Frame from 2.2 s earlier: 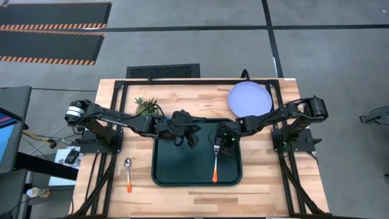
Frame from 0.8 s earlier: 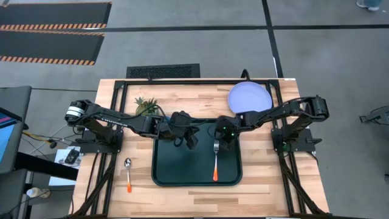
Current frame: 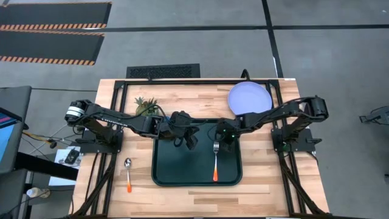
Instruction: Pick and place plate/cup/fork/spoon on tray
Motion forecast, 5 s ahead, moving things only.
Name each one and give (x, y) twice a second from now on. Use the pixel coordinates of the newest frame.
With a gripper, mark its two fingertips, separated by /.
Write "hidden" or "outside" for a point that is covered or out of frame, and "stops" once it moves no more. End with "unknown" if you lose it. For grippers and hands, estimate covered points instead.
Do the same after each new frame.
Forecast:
orange-handled spoon: (128, 175) (128, 175) (128, 175) (128, 175) (128, 175) (129, 175) (129, 175) (150, 155) (174, 140) (196, 136) (204, 136)
robot's left gripper: (198, 129)/(199, 129) (198, 129)/(198, 129) (190, 137)/(190, 137) (149, 161)/(155, 164) (127, 171)/(137, 172) (129, 171)/(135, 172) (135, 171)/(135, 171) (156, 155)/(156, 155) (176, 130)/(176, 130) (203, 133)/(203, 133) (208, 133)/(208, 133)
robot's right gripper: (221, 142)/(221, 141) (218, 143)/(218, 142) (219, 140)/(220, 139) (229, 129)/(229, 128) (230, 127)/(230, 126) (230, 127)/(230, 126) (230, 127)/(230, 126) (216, 128)/(216, 127) (212, 116)/(208, 109) (215, 114)/(210, 105) (213, 118)/(208, 110)

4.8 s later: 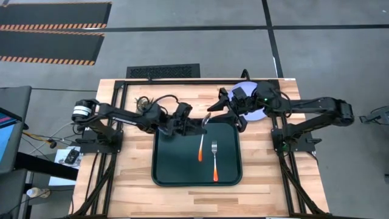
orange-handled spoon: (203, 137) (205, 135) (206, 135) (213, 136) (216, 136) (216, 135) (214, 134) (210, 133) (230, 139) (227, 148) (224, 156)
robot's left gripper: (206, 133)/(206, 133) (208, 130)/(208, 130) (209, 128)/(209, 128) (215, 128)/(214, 128) (213, 118)/(214, 118) (212, 119)/(213, 119) (212, 118)/(212, 118) (208, 119)/(208, 119) (228, 124)/(228, 124) (228, 140)/(228, 140) (223, 144)/(223, 144)
robot's right gripper: (213, 117)/(208, 108) (213, 119)/(209, 113) (211, 116)/(211, 115) (209, 117)/(209, 117) (216, 116)/(216, 116) (214, 118)/(214, 118) (214, 117)/(214, 116) (233, 106)/(234, 104) (237, 106)/(237, 104) (237, 110)/(237, 108) (237, 110)/(237, 108)

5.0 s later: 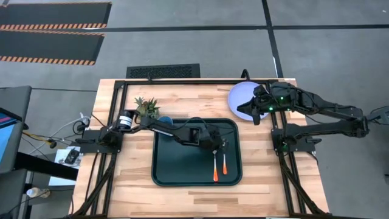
robot's left gripper: (223, 144)/(223, 144) (223, 149)/(223, 149) (222, 149)/(222, 149) (222, 150)/(222, 150) (222, 150)/(222, 150) (220, 149)/(223, 149) (219, 128)/(222, 129) (216, 95)/(222, 95) (217, 97)/(222, 98) stops
robot's right gripper: (237, 110)/(237, 108) (237, 110)/(237, 108) (237, 110)/(237, 107) (237, 110)/(237, 107) (237, 109)/(237, 107) (237, 110)/(237, 107) (239, 104)/(240, 102) (248, 93)/(250, 93) (246, 114)/(248, 112) (246, 125)/(249, 118) (244, 124)/(247, 117)

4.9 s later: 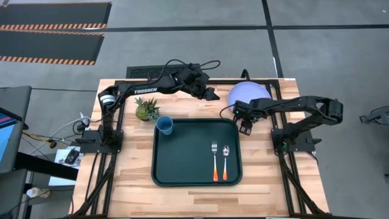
lavender plate: (250, 101) (251, 100) (252, 98) (239, 92) (236, 94) (236, 93) (234, 97) (219, 105) (193, 124) (181, 149) (181, 159)
robot's left gripper: (215, 98)/(219, 99) (215, 98)/(219, 99) (214, 97)/(219, 98) (214, 95)/(218, 95) (212, 93)/(217, 93) (214, 94)/(216, 94) (213, 93)/(213, 93) (203, 99)/(203, 99) (168, 121)/(168, 121) (156, 153)/(156, 153) (158, 162)/(158, 162)
robot's right gripper: (244, 124)/(247, 118) (245, 124)/(248, 120) (243, 113)/(243, 113) (235, 112)/(235, 112) (232, 114)/(232, 114) (230, 116)/(230, 115) (226, 118)/(228, 112) (240, 101)/(244, 90) (262, 86)/(267, 77) stops

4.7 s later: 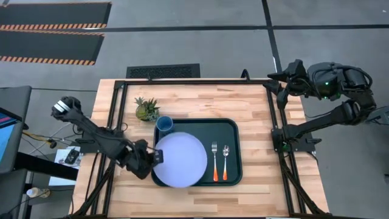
robot's left gripper: (157, 162)/(157, 162) (163, 163)/(163, 163) (161, 160)/(161, 160) (158, 162)/(162, 161) (157, 162)/(163, 160) (154, 136)/(157, 137) (130, 103)/(131, 105) (143, 119)/(142, 124) (149, 134)/(147, 140) (151, 129)/(150, 135) (151, 128)/(150, 135)
robot's right gripper: (262, 85)/(267, 76) (262, 85)/(267, 76) (262, 85)/(267, 76) (262, 85)/(267, 76) (261, 83)/(266, 74) (275, 88)/(276, 76) (282, 97)/(281, 89) (265, 107)/(265, 100) (250, 118)/(249, 110) (245, 117)/(247, 109) (243, 120)/(245, 113)

